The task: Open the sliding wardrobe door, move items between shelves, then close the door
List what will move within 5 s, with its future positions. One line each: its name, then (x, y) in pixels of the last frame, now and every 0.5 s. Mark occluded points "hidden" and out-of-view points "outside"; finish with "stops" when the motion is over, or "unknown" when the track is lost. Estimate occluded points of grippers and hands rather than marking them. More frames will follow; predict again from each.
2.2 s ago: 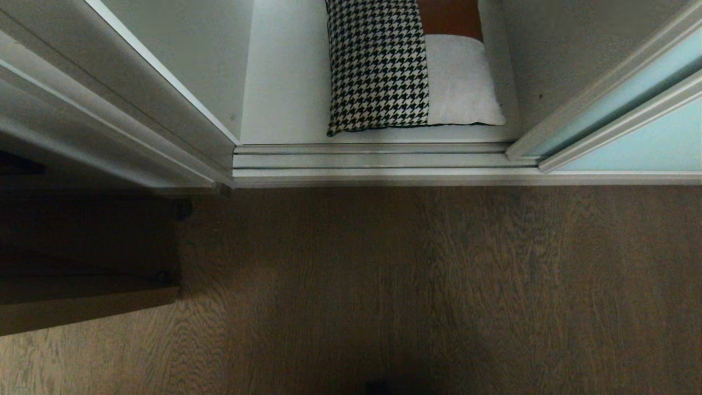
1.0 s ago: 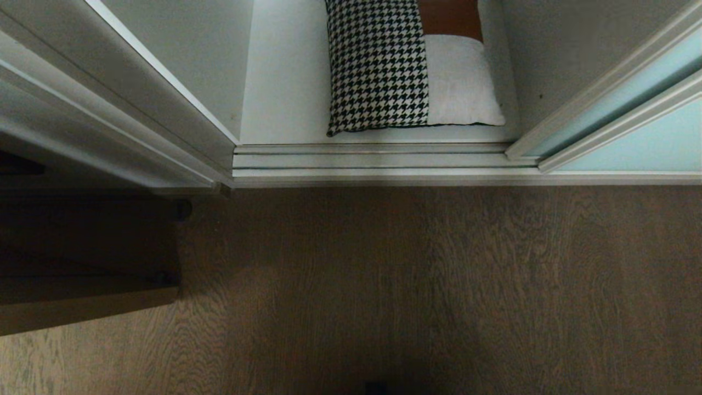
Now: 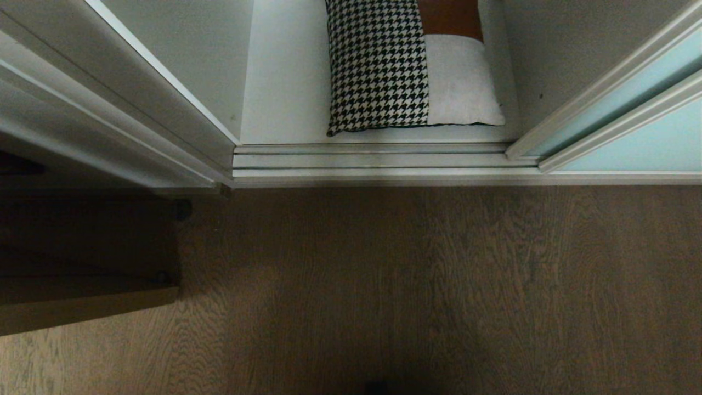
light blue frosted sliding door: (645, 138) (645, 138) (645, 138) (645, 138) (645, 138) (645, 138) (642, 134) (638, 125) (634, 116) (626, 105) (615, 97)

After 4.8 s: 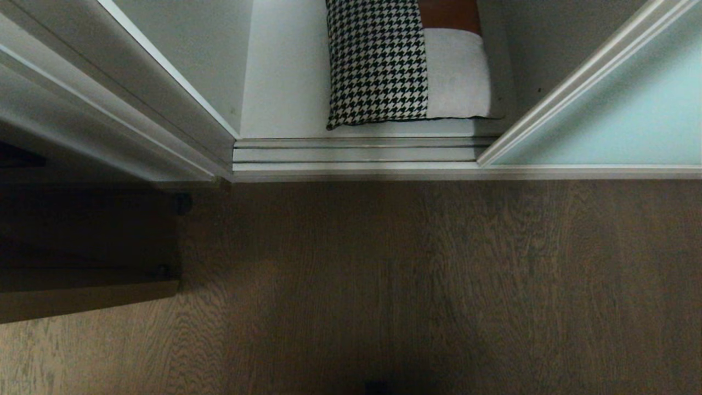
light blue frosted sliding door: (619, 99) (608, 95) (608, 94) (608, 94) (607, 94) (604, 94) (594, 92) (575, 88) (545, 84) (513, 81) (485, 79)

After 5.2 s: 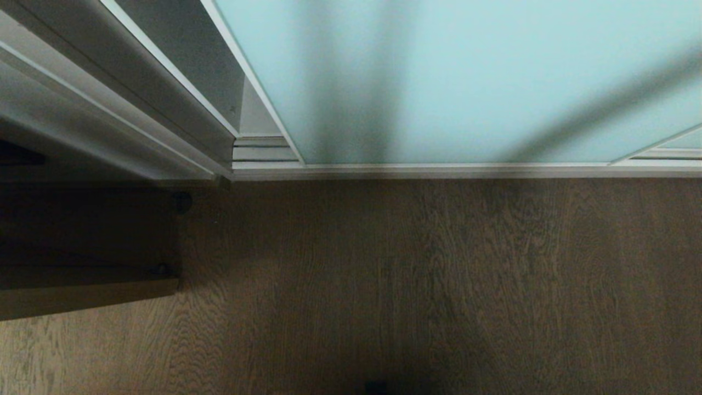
light blue frosted sliding door: (474, 78) (460, 77) (446, 75) (438, 75) (438, 75) (438, 75) (438, 75) (436, 74) (430, 74) (418, 73) (405, 73)

